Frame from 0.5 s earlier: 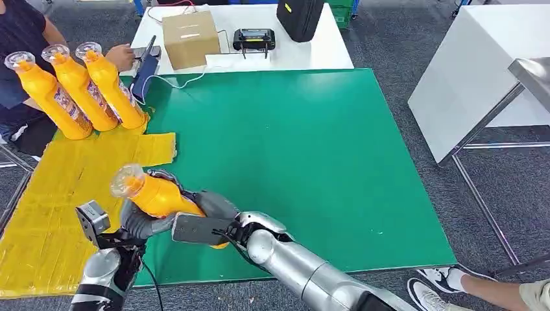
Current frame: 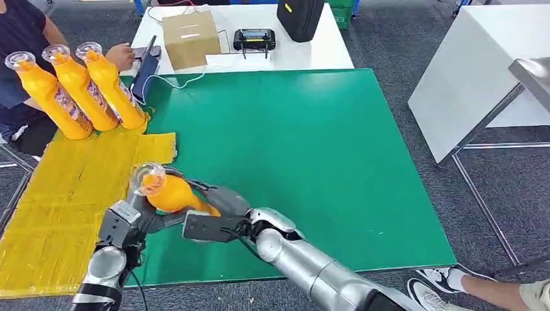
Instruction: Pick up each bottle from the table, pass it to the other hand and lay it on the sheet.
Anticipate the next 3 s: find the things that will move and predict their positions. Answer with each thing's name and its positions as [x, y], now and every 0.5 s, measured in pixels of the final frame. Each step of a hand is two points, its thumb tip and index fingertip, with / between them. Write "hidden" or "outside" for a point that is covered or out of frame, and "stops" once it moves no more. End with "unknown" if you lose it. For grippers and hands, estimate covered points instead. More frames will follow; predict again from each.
orange juice bottle: [181, 202] [161, 208] [141, 214] [120, 221] [106, 223] [97, 224] [91, 224]
left robot hand: [188, 212]/[178, 173] [174, 221]/[172, 184] [159, 229]/[165, 194] [144, 238]/[159, 205] [149, 238]/[151, 197] [144, 229]/[137, 185] [133, 214]/[118, 172]
right robot hand: [185, 220]/[176, 179] [209, 208]/[201, 170] [233, 196]/[225, 161] [257, 185]/[250, 152] [252, 185]/[244, 153] [243, 190]/[234, 159] [232, 199]/[221, 167]

